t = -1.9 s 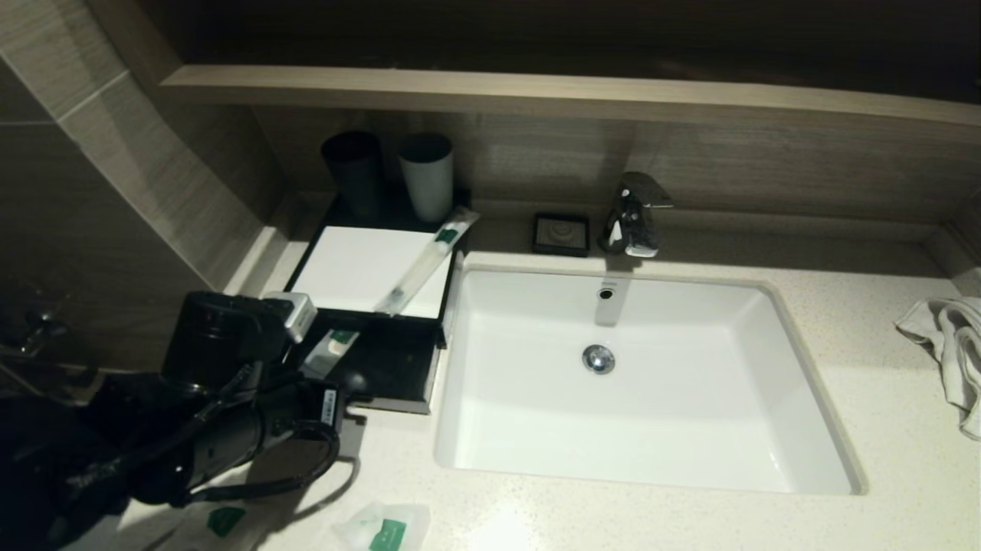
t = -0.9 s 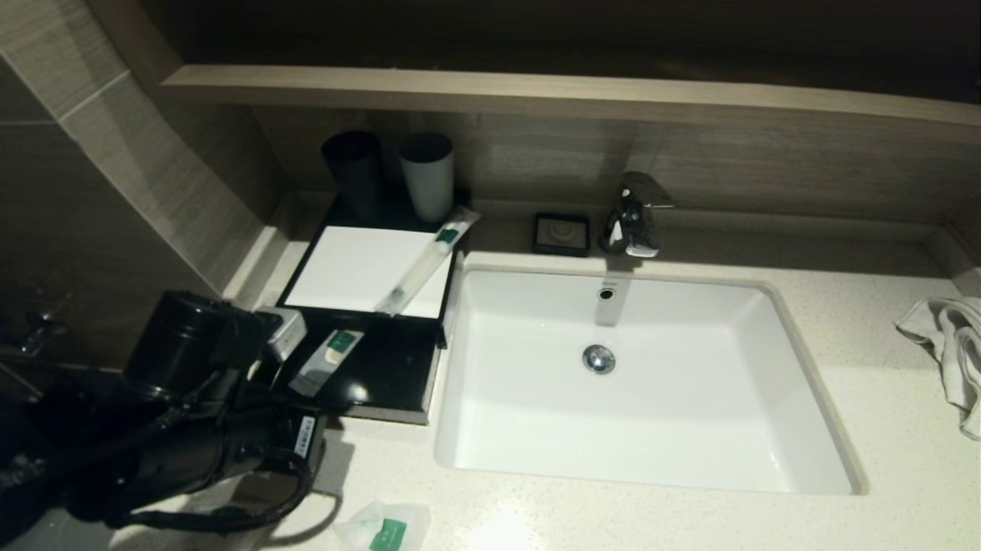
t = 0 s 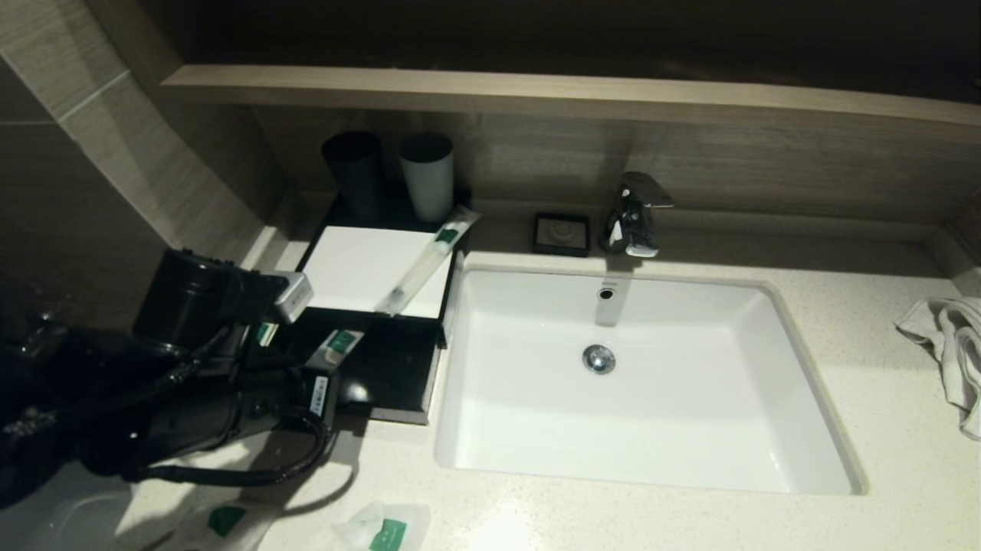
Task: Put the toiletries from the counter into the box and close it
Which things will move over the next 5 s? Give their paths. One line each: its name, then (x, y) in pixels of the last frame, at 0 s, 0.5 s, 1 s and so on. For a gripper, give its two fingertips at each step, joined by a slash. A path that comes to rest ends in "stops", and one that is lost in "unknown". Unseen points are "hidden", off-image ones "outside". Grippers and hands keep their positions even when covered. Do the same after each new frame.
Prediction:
black box drawer: (348, 352) (348, 352) (347, 353) (345, 357) (343, 364) (340, 371) stops
robot's left gripper: (326, 381)/(328, 382) (335, 383)/(337, 383) (338, 390)/(340, 390) (332, 401)/(334, 401) (323, 414)/(325, 415) (315, 426)/(317, 426) (312, 409)/(314, 410) (313, 365)/(315, 366) (336, 312)/(338, 312) (374, 286)/(376, 286) (384, 271)/(401, 275)

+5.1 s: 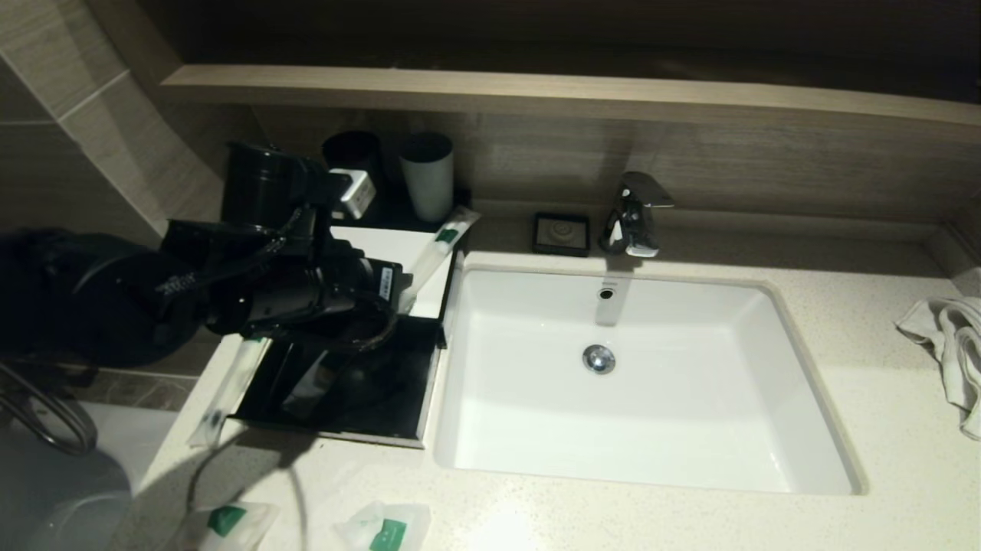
robot's left gripper: (379, 271)/(409, 278) (369, 268)/(425, 287) (365, 267)/(429, 291) (367, 269)/(434, 293) stops

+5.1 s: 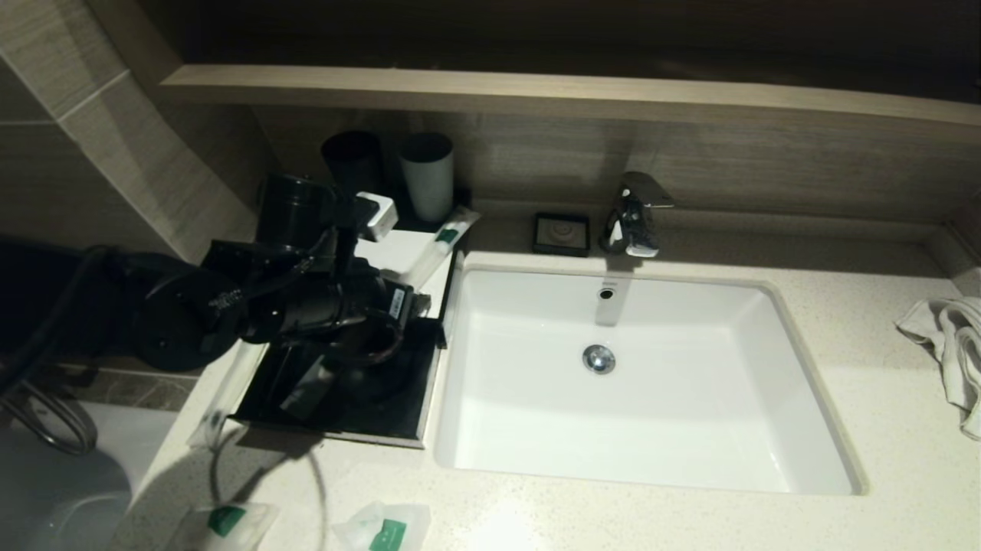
wrapped toothbrush: (426, 263) (423, 261) (417, 254) (403, 243) (371, 253) (316, 264) (265, 303) (231, 345) (228, 373) (220, 402) (237, 401)
robot's left gripper: (375, 279)/(427, 298) (400, 290)/(401, 291) (393, 280)/(394, 280) (375, 263)/(377, 263) (341, 269)/(344, 269) (288, 288)/(290, 288) (231, 335)/(234, 336) (187, 387)/(190, 387) (187, 413)/(190, 414) (168, 449)/(171, 450) (167, 462)/(170, 462)

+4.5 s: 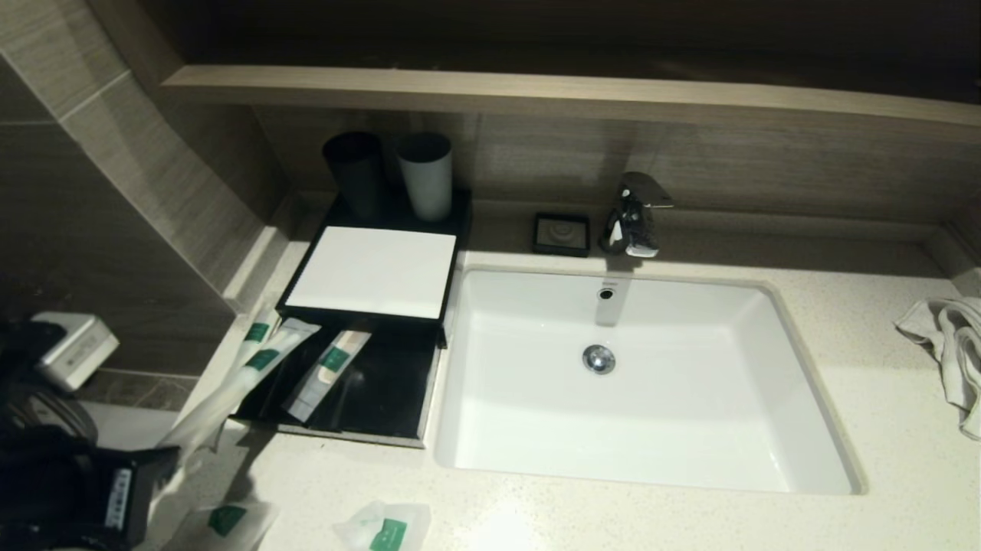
wrapped toothbrush: (219, 404) (239, 401) (258, 397) (287, 383) (322, 357) (333, 348) stops
robot's left gripper: (167, 450)/(170, 450) (168, 463)/(171, 463) (203, 449)/(205, 449) (255, 415)/(258, 416) (309, 384)/(311, 384) (331, 366)/(333, 366) (325, 364)/(327, 364) (319, 357)/(330, 357) (295, 352)/(352, 348) (243, 335)/(326, 327) (139, 319)/(242, 307)

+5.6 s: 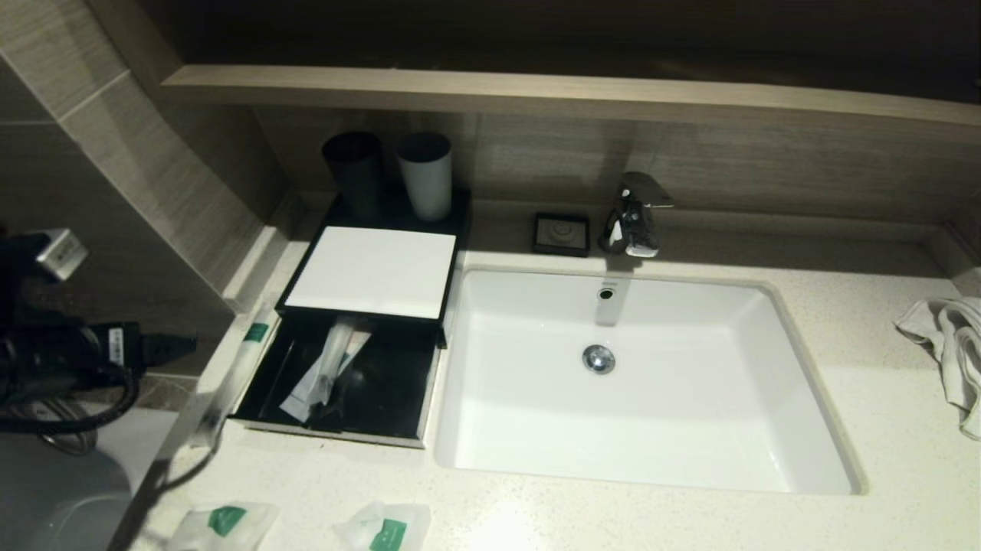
wrapped toothbrush: (236, 372) (236, 372) (236, 372) (236, 372) (236, 372) (236, 372) (236, 372) (236, 372) (235, 372) (228, 370) (219, 348)
robot's left gripper: (91, 355)/(192, 345) (122, 378)/(214, 371) (131, 382)/(218, 380) (143, 394)/(225, 394) (149, 392)/(230, 393) (159, 393)/(237, 395) (174, 392)/(250, 397) (175, 394)/(251, 399) (194, 398)/(232, 400) (213, 399)/(215, 399) (206, 381)/(208, 381)

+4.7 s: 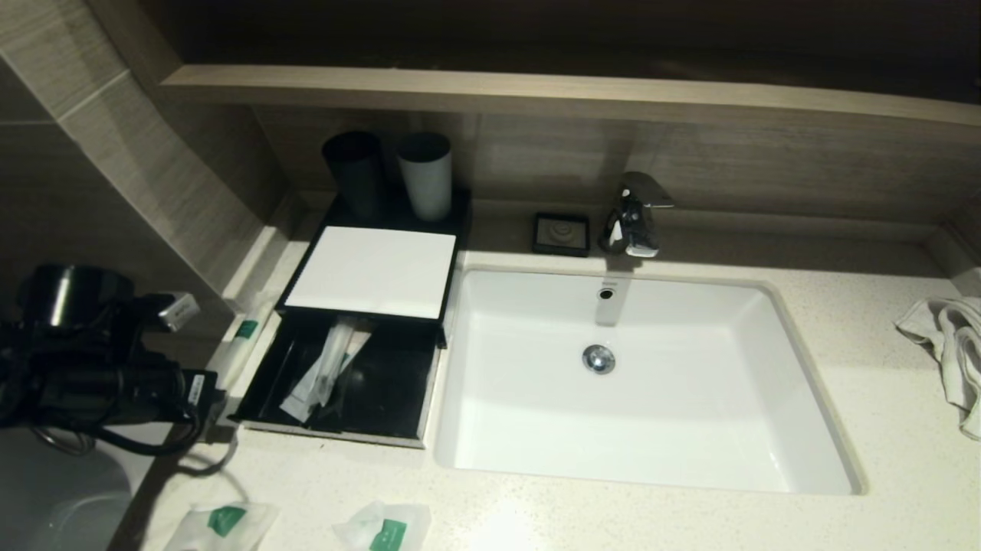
wrapped toothbrush: (225, 369) (216, 338) (207, 308) (212, 304) (224, 339) (236, 383) (269, 406) (295, 404) (321, 390) (333, 374) (340, 367)
robot's left gripper: (213, 396)/(215, 397) (200, 368)/(202, 368) (190, 334)/(192, 335) (198, 323)/(200, 323) (198, 372)/(201, 372) (204, 417)/(206, 417) (245, 437)/(248, 438) (275, 429)/(278, 429) (303, 412)/(306, 412) (322, 394)/(324, 394) (331, 387)/(333, 387)

